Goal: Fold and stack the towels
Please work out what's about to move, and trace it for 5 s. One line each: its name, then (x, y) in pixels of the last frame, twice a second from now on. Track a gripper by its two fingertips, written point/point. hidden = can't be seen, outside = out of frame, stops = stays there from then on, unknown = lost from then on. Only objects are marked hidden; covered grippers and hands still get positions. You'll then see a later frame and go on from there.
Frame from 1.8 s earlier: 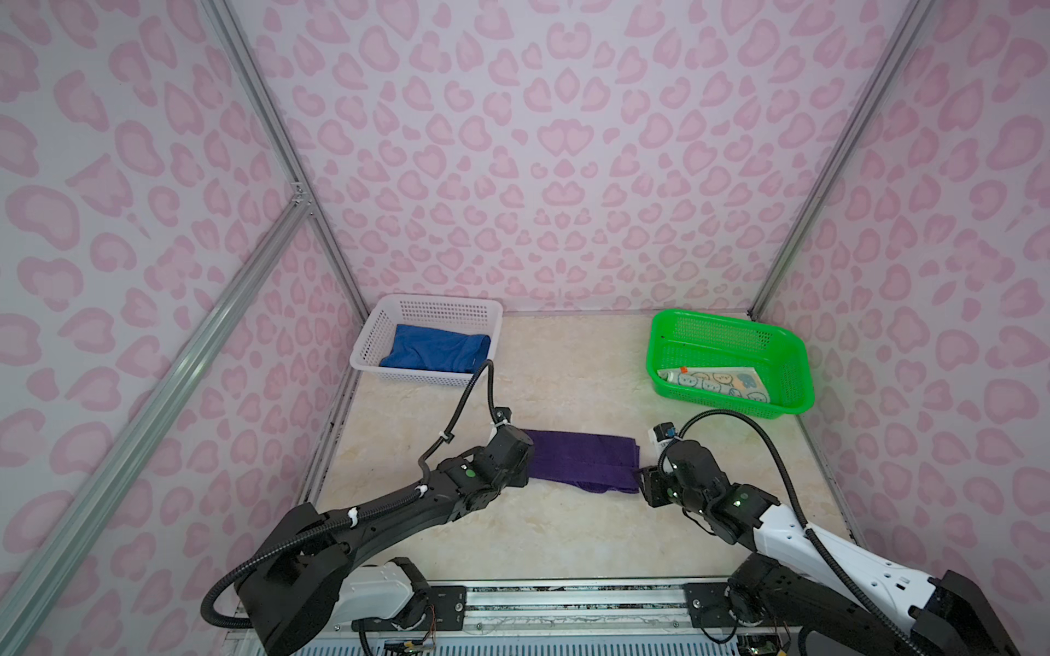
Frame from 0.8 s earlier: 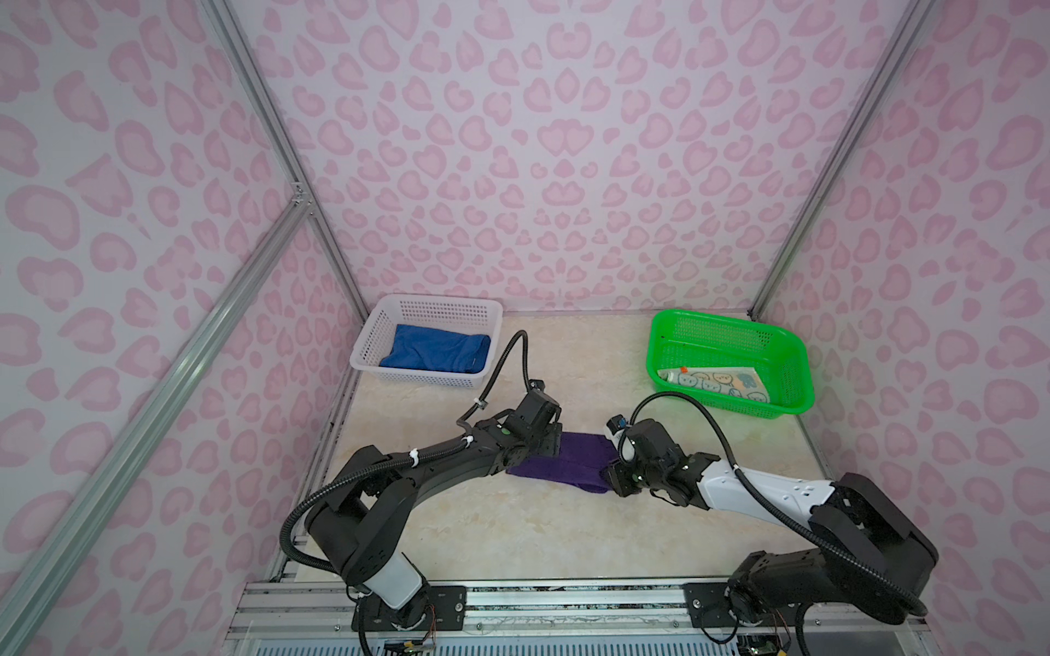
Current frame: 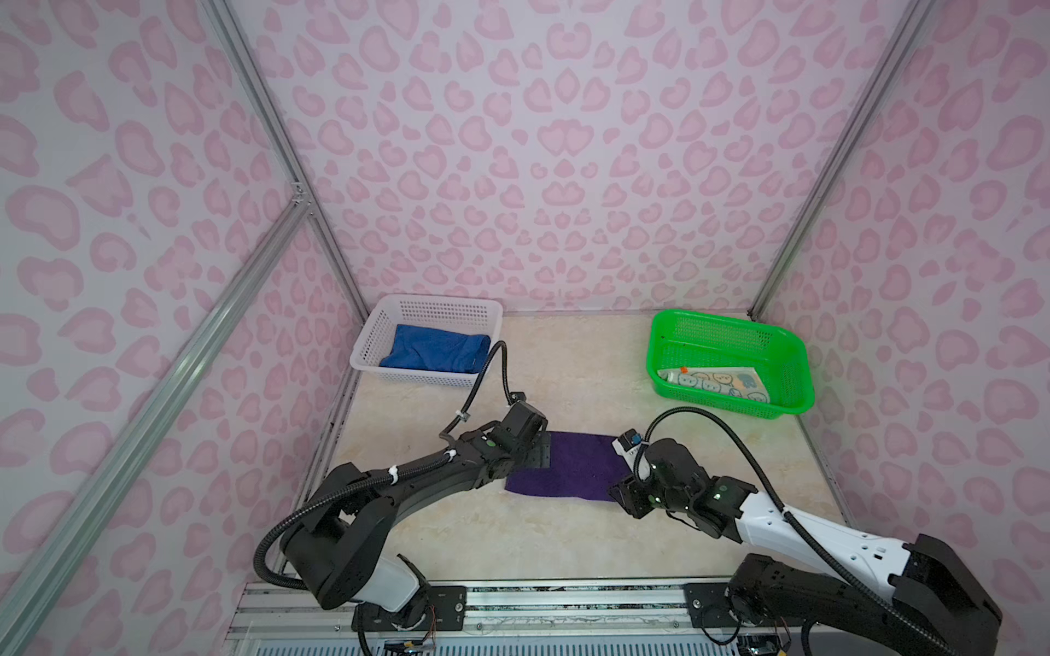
purple towel: (569, 464) (570, 460) (571, 456) (573, 453) (540, 411) (507, 370) (472, 342) (447, 348) (445, 350) (442, 352) (437, 355)
robot's left gripper: (508, 445)/(545, 446) (500, 462)/(537, 457) (525, 453)/(547, 450) (539, 446)/(542, 446) (520, 383)/(523, 384) (487, 336)/(489, 337) (445, 317)/(447, 317) (423, 322)/(426, 322) (390, 323)/(429, 325) (389, 330)/(427, 330) (442, 373)/(477, 370)
robot's right gripper: (608, 490)/(621, 482) (604, 474)/(612, 472) (603, 467)/(610, 465) (604, 462)/(616, 459) (617, 445)/(635, 440) (612, 460)/(629, 454) (601, 459)/(618, 452) (587, 459)/(603, 452) (582, 460)/(598, 452) (583, 458)/(599, 448) (591, 415)/(609, 406)

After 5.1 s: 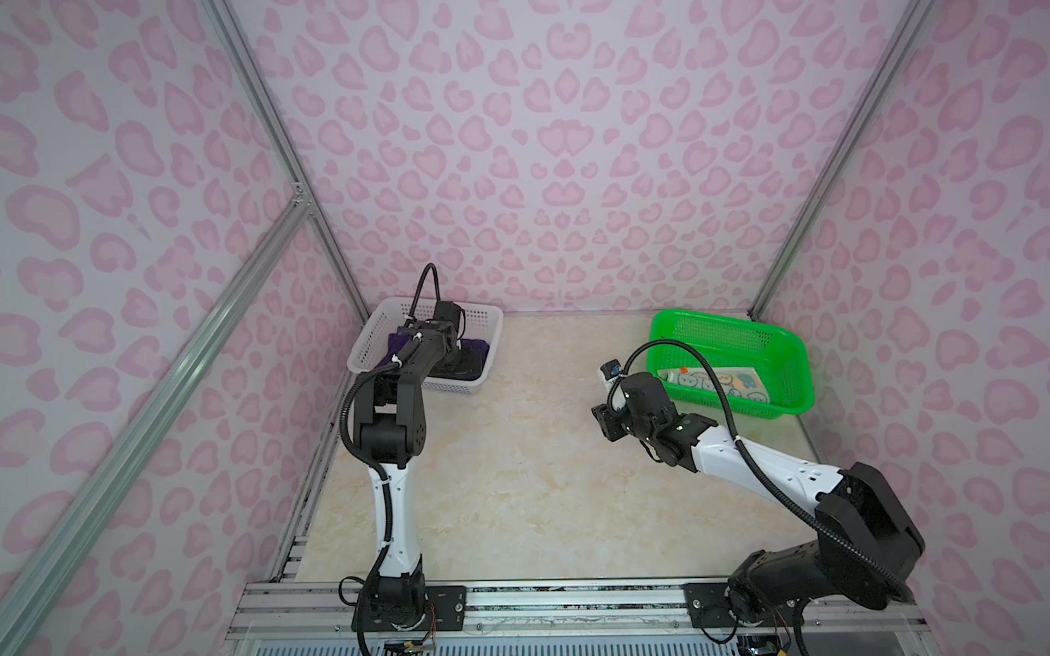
robot's left gripper: (442, 374)/(476, 371) (430, 333)/(468, 329) (451, 337)/(491, 336) (531, 375)/(569, 387) (546, 395)/(584, 410) (537, 396)/(575, 409) (528, 388)/(568, 400) (525, 391)/(565, 404) stops
robot's right gripper: (592, 411)/(611, 402) (610, 387)/(630, 379) (666, 353)/(691, 353) (673, 357)/(697, 360) (672, 379)/(687, 379) (689, 379)/(690, 379) (710, 331)/(711, 331) (692, 345)/(715, 343) (673, 378)/(697, 377) (679, 389)/(689, 388) (699, 360)/(701, 360)

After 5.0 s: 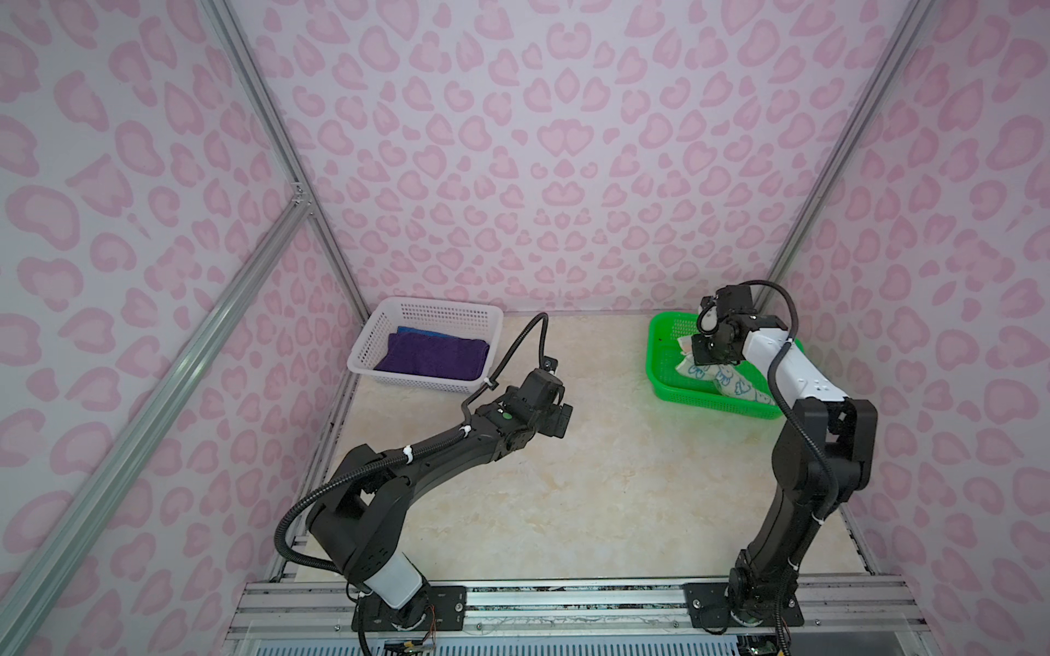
blue and white rabbit-print towel: (722, 372) (660, 357) (597, 426) (588, 448) (588, 448) (587, 446) (558, 419) (538, 408) (555, 439) (559, 440) (564, 434)
robot's left gripper: (525, 397)/(563, 411) (507, 394)/(548, 403) (481, 403)/(523, 407) (504, 430)/(539, 431) (528, 427)/(553, 426) (555, 406)/(557, 406) (537, 363)/(539, 364) (568, 357)/(569, 359) (564, 411)/(565, 413) (538, 452)/(539, 453) (538, 467)/(540, 468)
robot's right gripper: (701, 355)/(702, 355) (659, 322)/(661, 321) (578, 415)/(579, 414) (571, 439)/(572, 438) (571, 433)/(572, 432) (566, 431)/(572, 426) (595, 396)/(614, 379) (596, 379)/(612, 358) (582, 411)/(589, 384) (567, 444)/(570, 420) (568, 447)/(566, 421)

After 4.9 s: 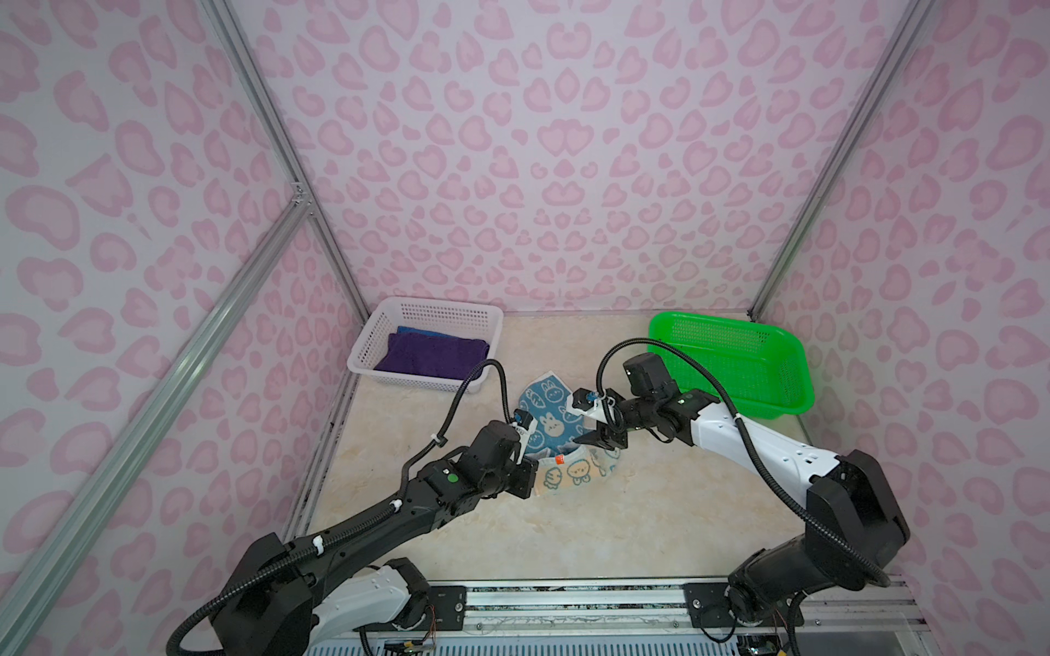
blue and white rabbit-print towel: (564, 435) (561, 433) (559, 436) (554, 435) (553, 412) (564, 382) (583, 395) (576, 414) (559, 412) (551, 418) (553, 429)
robot's left gripper: (536, 467)/(538, 467) (538, 457)/(540, 458) (515, 426)/(517, 426) (507, 416)/(509, 417) (514, 379)/(516, 379) (526, 322)/(528, 323) (515, 338)/(517, 338) (515, 321)/(517, 322) (503, 317)/(505, 317) (503, 340)/(505, 341) (504, 381)/(505, 381)
robot's right gripper: (573, 441)/(575, 416) (562, 477)/(556, 455) (585, 473)/(584, 464) (582, 465)/(582, 465) (596, 390)/(596, 390) (640, 322)/(641, 321) (651, 340)/(652, 339) (652, 321)/(653, 320) (608, 319)/(609, 318) (594, 346)/(594, 345) (597, 391)/(598, 390)

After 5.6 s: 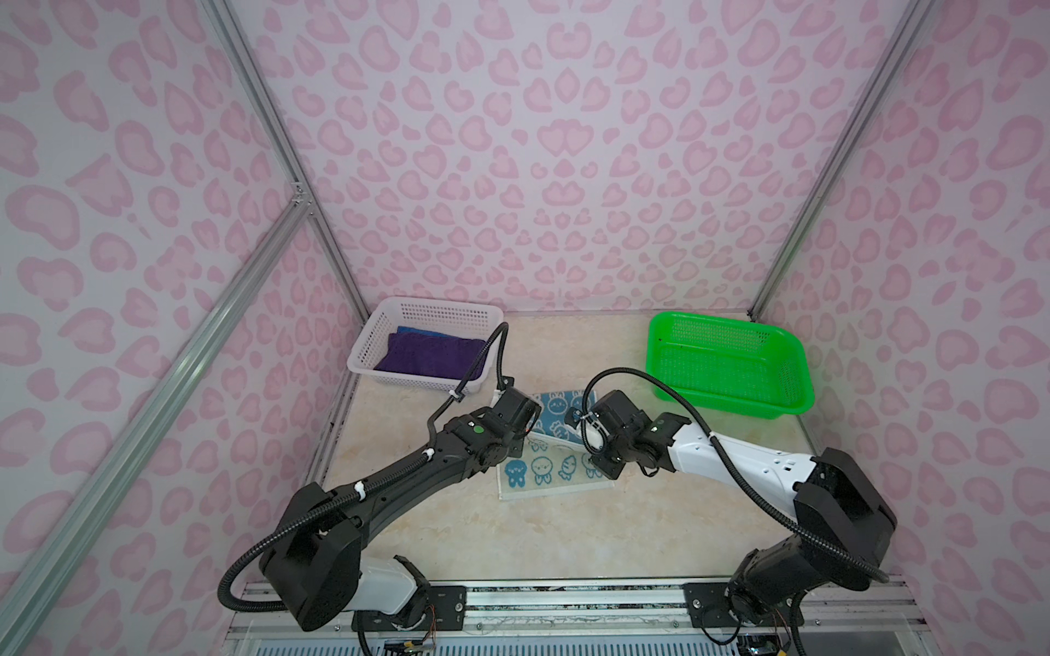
robot's left gripper: (500, 430)/(502, 430) (509, 463)/(514, 465) (491, 461)/(526, 467) (475, 432)/(516, 430) (487, 418)/(527, 418) (493, 404)/(531, 404) (514, 390)/(544, 390) (522, 394)/(538, 394) (531, 393)/(532, 393) (525, 380)/(526, 380) (517, 389)/(518, 389)
robot's right gripper: (595, 453)/(595, 452) (593, 477)/(597, 470) (594, 458)/(605, 443) (589, 401)/(604, 393) (583, 394)/(596, 390) (596, 398)/(597, 398) (618, 410)/(618, 410) (616, 408)/(616, 408) (615, 406)/(616, 406) (615, 393)/(615, 393) (611, 402)/(611, 402)

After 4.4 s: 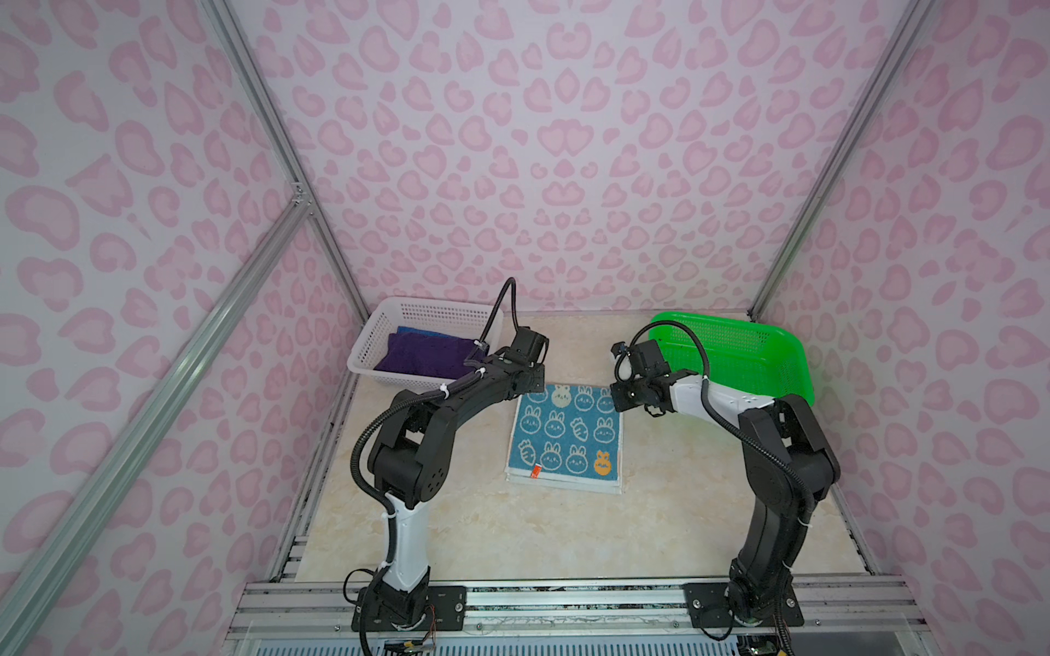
blue and white rabbit-print towel: (566, 436) (563, 438) (564, 449) (564, 461) (568, 462) (563, 462) (563, 459) (564, 456) (560, 448) (549, 405) (512, 366)
robot's left gripper: (527, 378)/(528, 378) (518, 389)/(519, 389) (516, 408)/(517, 408) (511, 440)/(512, 440) (495, 454)/(525, 456) (495, 449)/(535, 449) (503, 465)/(543, 464) (526, 452)/(547, 449) (534, 455)/(537, 455) (532, 386)/(534, 387) (487, 329)/(489, 330)
robot's right gripper: (616, 394)/(616, 394) (611, 399)/(612, 398) (608, 428)/(608, 427) (614, 467)/(614, 466) (610, 479)/(623, 474) (590, 480)/(600, 475) (597, 482)/(603, 480) (596, 480)/(602, 478) (594, 478)/(608, 474) (620, 460)/(641, 453) (617, 472)/(637, 465)

